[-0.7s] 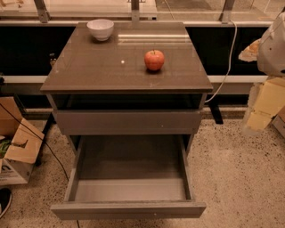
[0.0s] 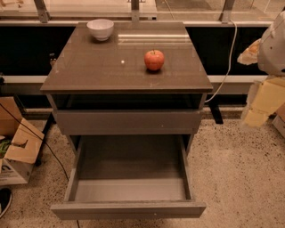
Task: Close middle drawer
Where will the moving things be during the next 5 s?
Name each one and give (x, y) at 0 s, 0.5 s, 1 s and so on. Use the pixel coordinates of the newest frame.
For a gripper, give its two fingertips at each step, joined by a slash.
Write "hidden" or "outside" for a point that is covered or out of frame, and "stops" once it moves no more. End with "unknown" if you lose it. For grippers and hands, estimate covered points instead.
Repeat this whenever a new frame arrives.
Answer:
robot gripper: (238, 60)/(248, 126) (226, 89)/(229, 117) (213, 110)/(214, 122) (200, 127)/(201, 135) (190, 138)/(191, 144) (183, 147)/(184, 152) (176, 155)/(177, 159) (171, 165)/(172, 169) (168, 170)/(169, 174) (165, 174)/(167, 177) (165, 182)/(167, 185)

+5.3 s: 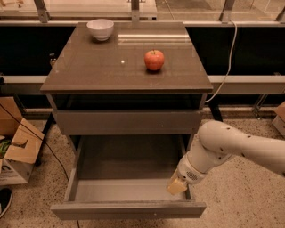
grey drawer: (130, 175) (130, 175) (130, 175) (130, 175) (130, 175) (130, 169) (130, 159) (130, 159) (130, 158) (130, 152) (130, 147)
robot gripper: (167, 187)/(169, 191) (169, 194)/(171, 198) (171, 201)/(173, 206) (169, 209)/(171, 213) (167, 216)/(169, 220) (166, 213)/(168, 217) (163, 207)/(165, 211) (161, 203)/(162, 207) (154, 193)/(155, 196) (150, 182)/(151, 186) (146, 172)/(147, 175)

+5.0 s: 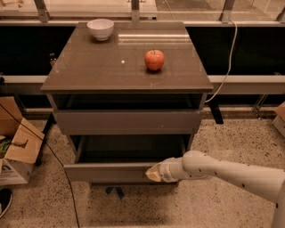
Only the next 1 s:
grey drawer: (130, 147) (130, 141) (130, 140)
robot gripper: (146, 172)/(147, 175) (145, 169)/(146, 172) (142, 159)/(143, 163)

